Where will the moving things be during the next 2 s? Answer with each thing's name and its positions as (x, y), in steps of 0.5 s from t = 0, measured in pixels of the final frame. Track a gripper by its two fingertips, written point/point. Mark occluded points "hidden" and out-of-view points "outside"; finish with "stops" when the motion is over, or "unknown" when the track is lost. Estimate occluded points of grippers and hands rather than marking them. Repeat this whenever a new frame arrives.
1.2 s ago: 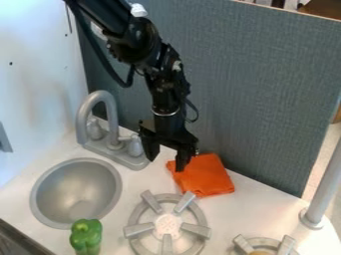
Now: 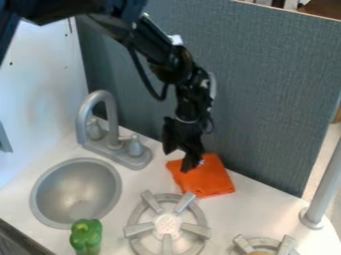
folded orange cloth: (201, 175) (201, 175) (201, 175) (201, 176) (213, 178)
black robot gripper: (167, 154)/(184, 172) (174, 159)/(190, 177) (181, 164)/(196, 183) (184, 176)/(201, 193) (196, 182)/(217, 195)

